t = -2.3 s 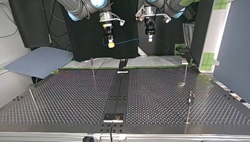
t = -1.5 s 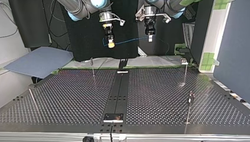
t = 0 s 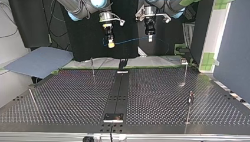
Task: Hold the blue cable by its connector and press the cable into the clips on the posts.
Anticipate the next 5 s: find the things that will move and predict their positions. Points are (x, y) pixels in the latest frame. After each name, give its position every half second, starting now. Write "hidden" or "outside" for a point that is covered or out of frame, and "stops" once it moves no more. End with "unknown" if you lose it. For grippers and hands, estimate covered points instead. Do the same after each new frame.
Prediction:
blue cable: (138, 38) (138, 38) (138, 38) (139, 35) (140, 33) (140, 33) (140, 36) (142, 40) (143, 44) (146, 51) (150, 60)
robot's left gripper: (150, 41) (150, 41) (150, 41) (149, 38) (150, 36) (150, 36) (149, 36) (149, 41) (157, 48) (164, 52) (174, 63)
robot's right gripper: (112, 45) (112, 45) (112, 45) (116, 39) (117, 36) (117, 36) (117, 36) (121, 43) (117, 47) (112, 55) (110, 64)

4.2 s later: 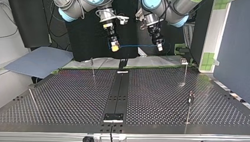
blue cable: (143, 46) (148, 55) (152, 64) (157, 70) (162, 77) (166, 82) (168, 84) (168, 85) (168, 86) (165, 91) (164, 93)
robot's left gripper: (161, 50) (167, 56) (182, 67) (195, 76) (207, 86) (210, 92) (214, 95) (214, 100) (216, 103) (218, 110) (220, 113)
robot's right gripper: (116, 48) (110, 59) (113, 66) (118, 72) (120, 76) (123, 78) (126, 80) (126, 81) (125, 82) (123, 84) (117, 90)

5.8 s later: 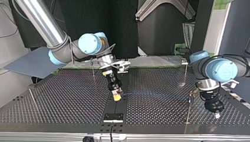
blue cable: (163, 95) (163, 98) (164, 97) (165, 97) (168, 97) (171, 98) stops
robot's left gripper: (218, 117) (219, 117) (218, 117) (213, 111) (205, 99) (205, 96) (198, 91) (203, 91) (198, 87) stops
robot's right gripper: (119, 96) (115, 101) stops

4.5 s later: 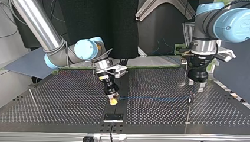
robot's left gripper: (197, 87) (196, 87) (197, 87) (200, 86) (194, 88) (180, 90) (179, 95) (180, 101) (181, 109) (180, 108) (179, 107)

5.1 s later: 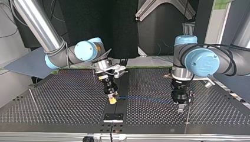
blue cable: (168, 102) (168, 102) (168, 102) (167, 102) (167, 102) (167, 102) (169, 98) (172, 93) (172, 87) (169, 84) (167, 81)
robot's left gripper: (179, 107) (180, 108) (179, 107) (178, 107) (177, 106) (177, 106) (175, 104) (166, 94) (155, 84) (148, 76) (145, 72)
robot's right gripper: (115, 99) (115, 99) (115, 98) (114, 98) (113, 99) (113, 99) (113, 98) (110, 89) (108, 79) (107, 70) (104, 64)

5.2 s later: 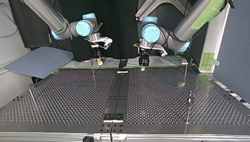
blue cable: (166, 80) (163, 78) (161, 79) (159, 79) (156, 78) (153, 75) (152, 74) (151, 73) (150, 70) (149, 67) (148, 68)
robot's left gripper: (143, 70) (138, 66) (132, 64) (130, 62) (125, 61) (116, 59) (112, 57) (111, 55) stops
robot's right gripper: (102, 62) (97, 55) (92, 49) (90, 47) (83, 49) (72, 50) (73, 50) (74, 51) (72, 54) (70, 55) (67, 55)

